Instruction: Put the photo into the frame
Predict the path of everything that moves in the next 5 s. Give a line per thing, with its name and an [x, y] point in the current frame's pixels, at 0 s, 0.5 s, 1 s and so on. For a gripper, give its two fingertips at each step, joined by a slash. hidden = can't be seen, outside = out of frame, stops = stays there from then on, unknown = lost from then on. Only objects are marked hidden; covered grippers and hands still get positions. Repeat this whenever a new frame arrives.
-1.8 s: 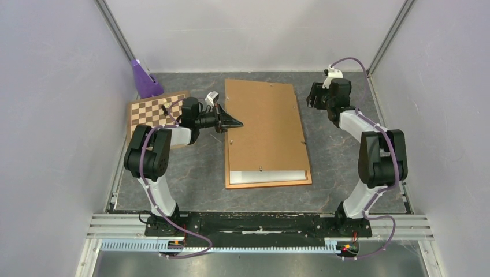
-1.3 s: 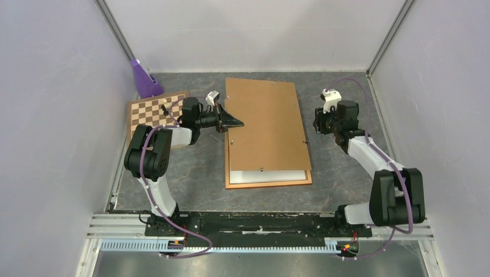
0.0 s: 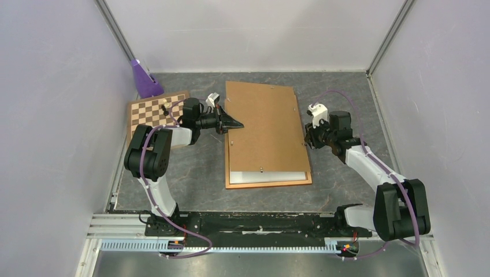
robot's right gripper: [304, 139]/[310, 136] [304, 142]/[309, 138] [302, 143]/[307, 140] [304, 142]/[309, 138] [309, 135]/[315, 131] [314, 133]/[320, 130] stops

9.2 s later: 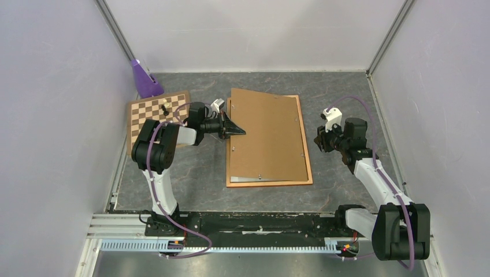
robot's right gripper: [314, 140]/[319, 137] [314, 140]/[319, 137] [314, 140]/[319, 137] [314, 140]/[319, 137] [314, 140]/[319, 137] [311, 148]/[315, 146] [307, 155]/[311, 151] [307, 156]/[310, 153] [306, 153]/[309, 150] stops

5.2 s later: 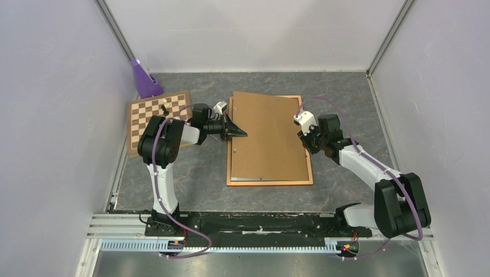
robot's right gripper: [303, 145]/[306, 142] [304, 147]/[307, 144] [304, 152]/[307, 149] [305, 153]/[307, 150] [304, 154]/[307, 151] [304, 154]/[307, 151] [304, 156]/[307, 153] [303, 159]/[306, 156] [303, 161]/[306, 158] [308, 145]/[311, 142] [310, 146]/[313, 144]

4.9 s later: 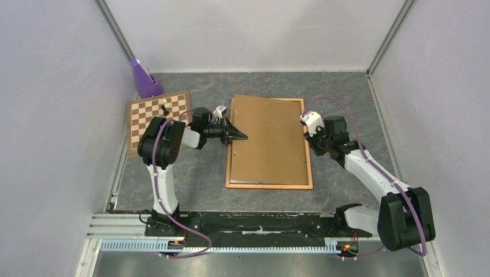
robot's left gripper: [247, 138]/[247, 138] [247, 139]/[248, 138] [246, 143]/[249, 139] [244, 145]/[254, 138] [241, 146]/[254, 142] [237, 147]/[251, 144] [233, 148]/[247, 145] [230, 147]/[246, 145] [230, 142]/[246, 143] [233, 145]/[246, 153] [231, 147]/[244, 157]
robot's right gripper: [310, 146]/[313, 144] [310, 148]/[313, 145] [311, 149]/[314, 146] [310, 149]/[314, 146] [310, 149]/[314, 146] [310, 151]/[314, 148] [310, 151]/[314, 149] [310, 151]/[314, 148] [309, 151]/[313, 148] [301, 155]/[305, 150] [302, 162]/[306, 156]

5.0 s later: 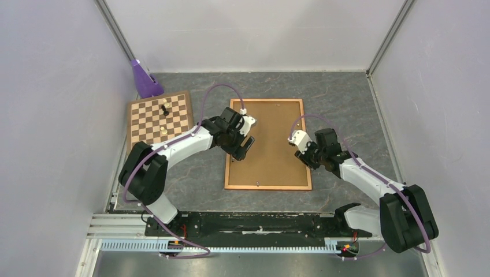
robot's left gripper: [231, 147]/[244, 157] [230, 149]/[243, 160] [240, 157]/[251, 170] [245, 159]/[255, 172] [249, 160]/[257, 172] [254, 161]/[261, 172] [257, 160]/[262, 172] [251, 160]/[258, 176] [262, 164]/[267, 180] [267, 174]/[270, 190] [263, 161]/[268, 177]
robot's right gripper: [302, 162]/[306, 156] [303, 163]/[307, 156] [303, 161]/[307, 155] [304, 158]/[309, 153] [307, 157]/[311, 152] [309, 154]/[312, 150] [310, 152]/[312, 149] [310, 152]/[315, 146] [309, 148]/[316, 142] [311, 148]/[318, 143] [306, 141]/[312, 136]

